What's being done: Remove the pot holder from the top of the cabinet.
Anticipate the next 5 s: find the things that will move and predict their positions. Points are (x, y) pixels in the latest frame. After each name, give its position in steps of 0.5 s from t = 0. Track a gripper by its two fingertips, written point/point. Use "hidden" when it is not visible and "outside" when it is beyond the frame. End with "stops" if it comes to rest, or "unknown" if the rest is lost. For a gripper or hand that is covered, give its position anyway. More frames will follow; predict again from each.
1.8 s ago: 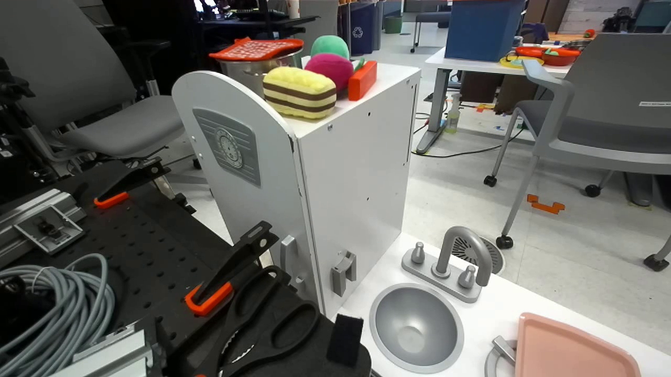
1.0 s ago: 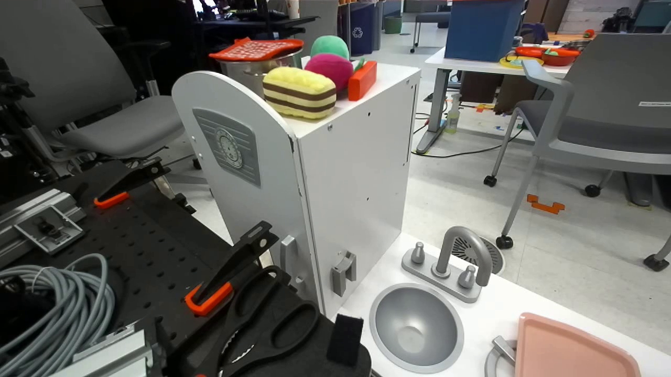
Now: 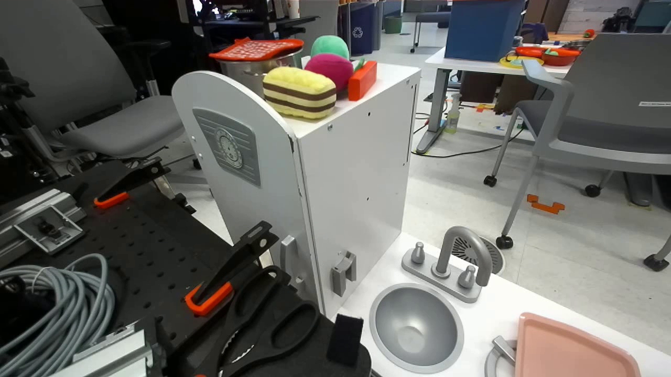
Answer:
black robot gripper: (203, 24)/(266, 22) (212, 36)/(260, 33) (227, 39)/(249, 37) (231, 40)/(243, 37) (216, 35)/(259, 32) (208, 36)/(266, 33) (210, 41)/(267, 36) (221, 44)/(257, 40) (230, 44)/(247, 41) (236, 38)/(242, 37) (238, 22)/(244, 21)

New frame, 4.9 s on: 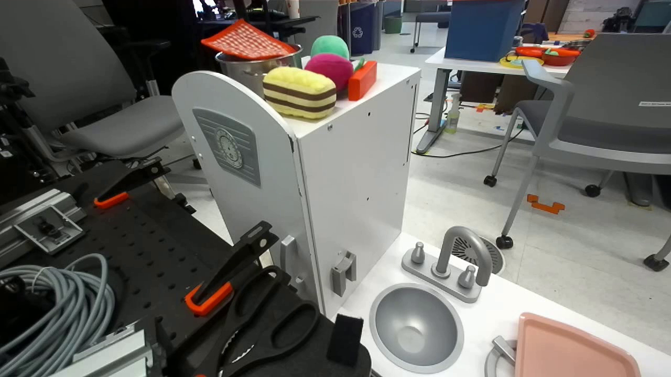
orange checkered pot holder: (247, 42) (251, 30) (270, 19) (291, 8) (319, 1) (331, 11) (322, 39) (333, 40) (347, 38) (377, 24) (404, 11)

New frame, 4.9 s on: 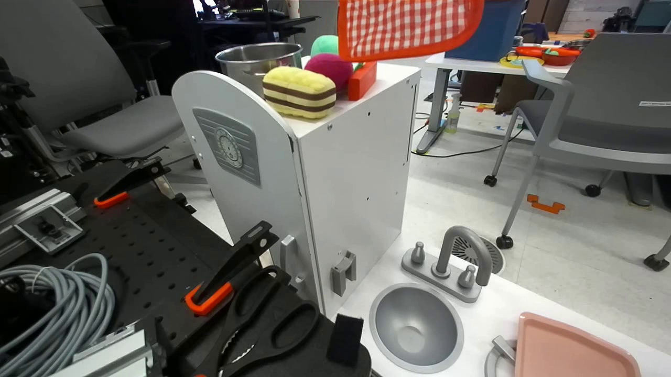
orange checkered pot holder: (407, 9) (385, 22) (384, 26) (391, 25) (393, 22) (386, 251) hidden hidden hidden hidden hidden

